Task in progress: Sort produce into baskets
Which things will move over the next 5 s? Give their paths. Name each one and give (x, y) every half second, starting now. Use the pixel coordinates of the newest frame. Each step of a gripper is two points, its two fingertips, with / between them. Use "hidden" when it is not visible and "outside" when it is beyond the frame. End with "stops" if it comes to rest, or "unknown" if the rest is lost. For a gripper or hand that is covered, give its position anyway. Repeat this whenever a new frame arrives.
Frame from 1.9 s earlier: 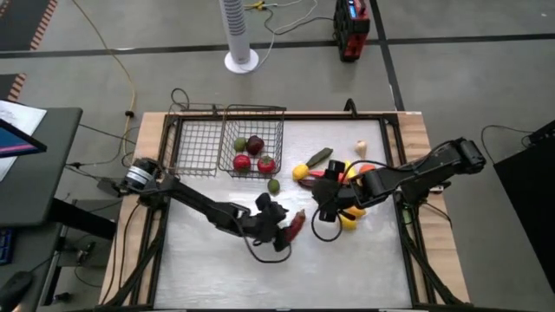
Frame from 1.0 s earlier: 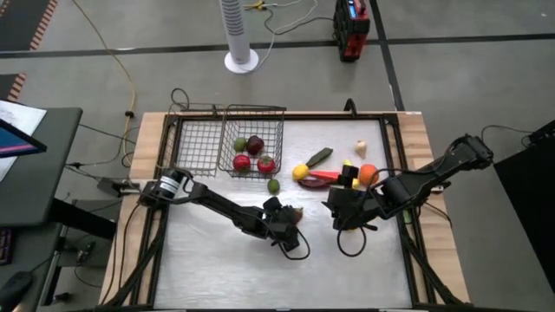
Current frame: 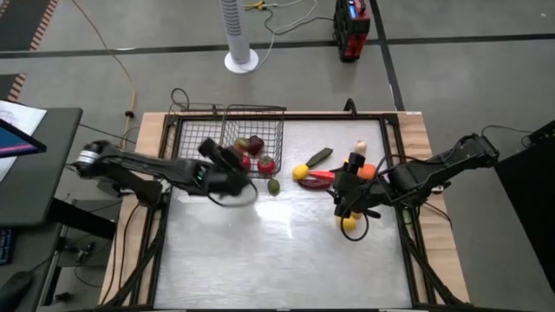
reddish sweet potato: (234, 158) (200, 139) hidden (210, 146) stops
robot's left gripper: (235, 147)/(243, 154) (198, 129)/(207, 134) (196, 124)/(206, 130) (216, 126)/(228, 136) (254, 158)/(261, 174) (274, 190)/(280, 206) (282, 193)/(290, 207) (282, 191)/(289, 206) (282, 191)/(287, 206) (283, 188)/(286, 203) (288, 182)/(288, 196)
robot's right gripper: (325, 189)/(330, 170) (325, 181)/(330, 163) (320, 172)/(325, 156) (322, 167)/(327, 151) (322, 165)/(328, 150) (324, 158)/(330, 144) (327, 168)/(332, 153) (316, 189)/(318, 174) (319, 189)/(320, 178) (314, 189)/(316, 178) (310, 194)/(311, 183)

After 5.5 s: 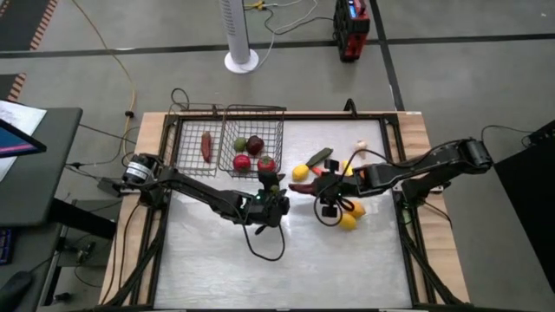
reddish sweet potato: (206, 146) (206, 146) (206, 146) (206, 146) (206, 146) (205, 147) (199, 147) (196, 147) stops
purple sweet potato: (306, 189) (304, 193) (303, 195) (300, 193) (282, 177) (238, 145) (216, 156) hidden hidden hidden (209, 160)
orange carrot: (327, 179) (327, 179) (327, 179) (327, 179) (327, 179) (327, 179) (327, 179) (327, 179) (327, 179) (327, 179) (314, 183)
robot's left gripper: (285, 175)/(286, 189) (299, 186)/(300, 200) (301, 191)/(301, 199) (299, 191)/(299, 198) (282, 175)/(283, 182) (223, 133)/(228, 139) (195, 125)/(206, 131) (235, 137)/(243, 149) (245, 146)/(252, 159) (251, 154)/(255, 169) (268, 172)/(271, 187)
robot's right gripper: (311, 194)/(312, 183) (310, 199)/(310, 187) (309, 201)/(309, 190) (305, 207)/(304, 188) (327, 185)/(330, 165) (331, 178)/(337, 162) (331, 178)/(337, 161) (331, 181)/(339, 166) (330, 187)/(337, 174) (331, 185)/(336, 176) (318, 190)/(321, 180)

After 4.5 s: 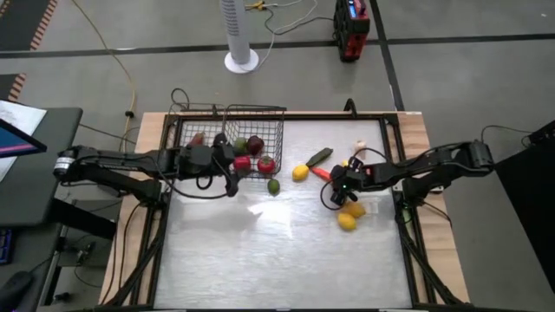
orange carrot: (327, 179) (314, 183) (306, 191) (304, 195) (303, 195) (298, 193) (265, 149) (218, 136) (200, 140) (199, 147) (199, 148)
robot's left gripper: (251, 154)/(255, 169) (268, 172)/(271, 187) (290, 183)/(291, 199) (294, 184)/(293, 201) (293, 189)/(293, 195) (288, 189)/(288, 193) (256, 151)/(258, 155) (201, 134)/(205, 136) (192, 130)/(205, 136) (220, 141)/(230, 152) (225, 151)/(233, 163)
robot's right gripper: (331, 185)/(336, 176) (318, 190)/(321, 180) (312, 200)/(314, 189) (310, 204)/(311, 192) (310, 204)/(311, 192) (309, 205)/(310, 188) (322, 193)/(326, 176) (322, 193)/(326, 176) (317, 187)/(321, 171) (294, 183)/(295, 168) (289, 186)/(288, 172)

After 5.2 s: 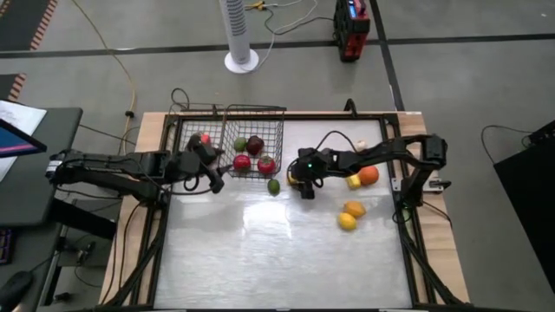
yellow lemon: (294, 176) (297, 173) (299, 181) (298, 184) (297, 183) (296, 181) (295, 179) (294, 177) (288, 170) (274, 167) (257, 165)
robot's left gripper: (226, 152)/(233, 165) (241, 165)/(245, 179) (273, 178)/(277, 190) (284, 174)/(287, 187) (288, 171)/(292, 185) (290, 170)/(296, 184) (294, 169)/(301, 183) (295, 172)/(299, 181) (292, 169)/(296, 178) (265, 149)/(273, 158) (249, 145)/(260, 157)
robot's right gripper: (292, 185)/(291, 171) (293, 180)/(293, 167) (294, 191)/(294, 176) (294, 193)/(296, 179) (291, 189)/(293, 174) (291, 189)/(293, 174) (290, 189)/(292, 174) (289, 189)/(292, 172) (290, 192)/(294, 168) (298, 190)/(304, 166) (300, 190)/(304, 166)

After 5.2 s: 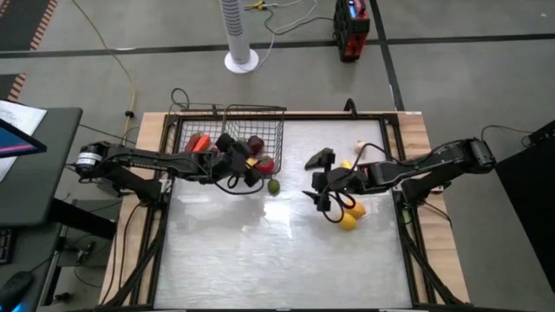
dark green cucumber: (319, 158) (319, 158) (318, 159) (315, 159) (303, 173) (295, 185) (294, 186) (282, 177) hidden hidden hidden
robot's left gripper: (249, 144)/(261, 160) (262, 160)/(271, 179) (263, 163)/(270, 183) (262, 163)/(270, 183) (272, 168)/(275, 190) (289, 180)/(289, 201) (290, 185)/(291, 193) (287, 182)/(287, 186) (234, 140)/(237, 144) (196, 126)/(204, 131) (220, 139)/(231, 151)
robot's right gripper: (302, 191)/(305, 167) (307, 177)/(309, 157) (317, 166)/(318, 150) (318, 163)/(318, 153) (302, 180)/(302, 168) (296, 192)/(295, 179) (295, 192)/(294, 180) (298, 195)/(296, 175) (314, 188)/(315, 168) (307, 192)/(308, 173) (302, 192)/(304, 174)

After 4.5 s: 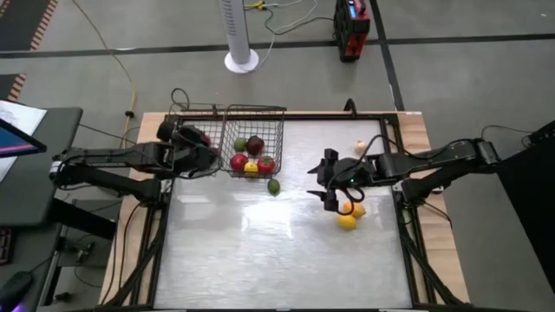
robot's left gripper: (196, 126)/(204, 131) (220, 139)/(231, 151) (263, 179)/(266, 195) (279, 193)/(273, 207) (282, 186)/(270, 198) (280, 182)/(265, 188) (279, 184)/(270, 187) (288, 184)/(282, 194) (256, 149)/(257, 160) (252, 135)/(258, 151) (254, 133)/(259, 152)
robot's right gripper: (307, 192)/(308, 173) (302, 192)/(304, 174) (302, 197)/(305, 180) (318, 182)/(323, 164) (318, 187)/(323, 169) (319, 189)/(325, 171) (319, 189)/(324, 170) (320, 186)/(326, 167) (331, 176)/(338, 160) (339, 160)/(349, 148) (351, 145)/(364, 137)

